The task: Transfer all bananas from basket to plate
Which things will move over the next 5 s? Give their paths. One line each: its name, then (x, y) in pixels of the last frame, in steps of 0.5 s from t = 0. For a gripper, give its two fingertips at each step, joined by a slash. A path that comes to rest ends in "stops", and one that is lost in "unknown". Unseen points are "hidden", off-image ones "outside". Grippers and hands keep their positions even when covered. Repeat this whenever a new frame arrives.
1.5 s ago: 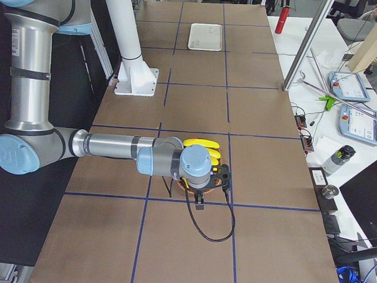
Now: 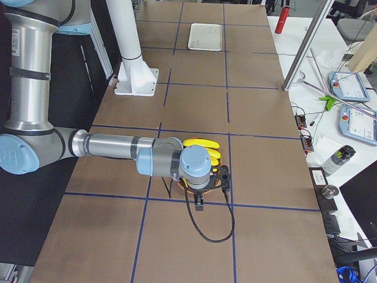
robot's right gripper: (199, 181)/(200, 204) (200, 181)/(201, 204) (201, 180)/(202, 202) (203, 173)/(206, 195) (203, 159)/(206, 180) (204, 137)/(205, 156) (203, 128)/(202, 145) (198, 126)/(198, 143) (194, 130)/(193, 146) (191, 135)/(190, 150) (191, 139)/(191, 146)

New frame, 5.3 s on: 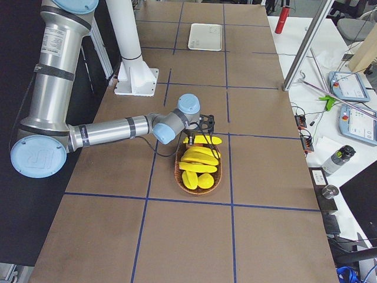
yellow banana: (203, 140) (213, 111) (222, 83) (218, 70) (214, 57) (212, 51) (211, 49) (211, 48) (211, 47) (215, 43) (218, 37)
robot's left gripper: outside outside (221, 0)/(222, 3) (223, 21)/(226, 22) (219, 29)/(225, 27) (212, 43)/(219, 40) (209, 51)/(216, 47) (210, 53)/(216, 50) (213, 52)/(216, 51) (217, 50)/(220, 49) (221, 42)/(223, 42)
robot's right gripper: (193, 136)/(193, 142) (200, 113)/(200, 119) (210, 85)/(209, 91) (205, 66)/(205, 71) (201, 54)/(201, 59) (199, 48)/(199, 54) (198, 47)/(198, 52) (198, 45)/(198, 51) (198, 42)/(197, 53) (196, 37)/(196, 52) (195, 36)/(194, 52)

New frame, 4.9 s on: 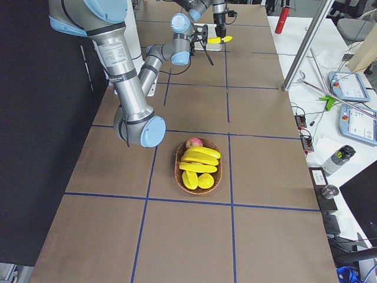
yellow banana: (219, 40) (214, 26) (212, 25) (211, 25) stops
robot's left gripper: (221, 44)/(223, 45) (219, 30)/(220, 32) (213, 27)/(214, 29) (214, 27)/(214, 30) (214, 28)/(215, 31) (213, 25)/(215, 31) (216, 18)/(218, 22) (218, 12)/(220, 17) (216, 16)/(219, 20) (213, 24)/(217, 28) (211, 28)/(215, 32)
robot's right gripper: (195, 36)/(194, 52) (195, 39)/(194, 55) (195, 41)/(194, 56) (196, 41)/(195, 57) (196, 41)/(195, 57) (196, 41)/(195, 57) (202, 52)/(200, 68) (204, 81)/(203, 97) (201, 110)/(202, 125) (195, 132)/(197, 147) (194, 143)/(194, 158)

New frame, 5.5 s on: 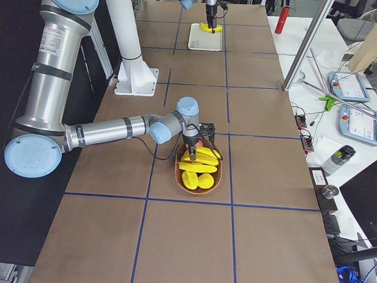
yellow banana: (200, 159) (200, 159) (200, 159) (200, 159) (200, 159) (200, 159) (206, 153) (213, 139) (217, 110) (216, 71) (210, 60)
robot's left gripper: (211, 29)/(214, 33) (211, 29)/(214, 34) (211, 29)/(214, 33) (211, 29)/(214, 33) (210, 29)/(214, 34) (210, 29)/(214, 34) (210, 29)/(214, 33) (210, 29)/(214, 33) (210, 30)/(214, 34) (211, 35)/(215, 37) (209, 42)/(214, 39)
robot's right gripper: (193, 147)/(194, 159) (193, 151)/(194, 161) (193, 152)/(194, 162) (193, 152)/(194, 162) (193, 153)/(194, 163) (193, 155)/(193, 163) (195, 155)/(195, 161) (202, 142)/(202, 149) (209, 114)/(210, 121) (209, 73)/(209, 79) (199, 52)/(199, 58)

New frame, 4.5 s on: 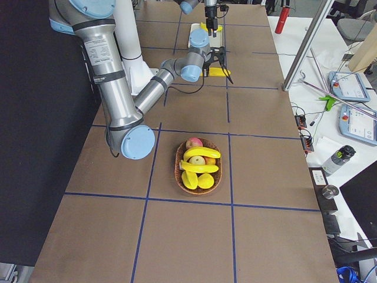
yellow banana: (216, 72) (210, 60) (204, 50) (203, 49) (203, 49) (203, 49) (206, 48) (207, 40) (208, 32) stops
robot's left gripper: (211, 35)/(215, 37) (209, 42)/(214, 39) (209, 47)/(214, 44) (206, 51)/(211, 48) (204, 53)/(208, 51) (205, 54)/(207, 53) (209, 53)/(210, 52) (217, 48)/(218, 49) (215, 35)/(216, 36) (212, 31)/(213, 33) (213, 30)/(214, 33)
robot's right gripper: (209, 74)/(209, 81) (199, 52)/(199, 59) (194, 47)/(195, 54) (193, 47)/(193, 53) (193, 47)/(193, 53) (193, 46)/(193, 53) (192, 40)/(193, 55) (192, 37)/(193, 53) (193, 41)/(194, 57) (202, 62)/(203, 77) (206, 83)/(208, 98)

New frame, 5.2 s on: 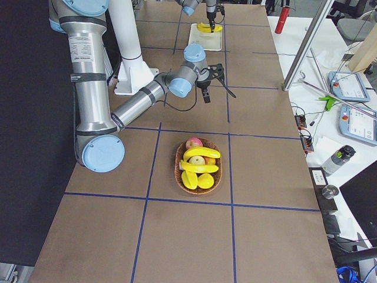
robot's left gripper: (212, 30)/(213, 32) (212, 30)/(213, 33) (212, 26)/(214, 32) (212, 17)/(215, 23) stops
robot's right gripper: (206, 87)/(209, 102) (206, 91)/(209, 106) (207, 104)/(211, 119) (203, 128)/(207, 143) (195, 145)/(197, 161) (189, 153)/(187, 170) (191, 160)/(186, 178) (194, 162)/(188, 179) (193, 157)/(188, 174) (192, 154)/(187, 171) (192, 155)/(187, 171)

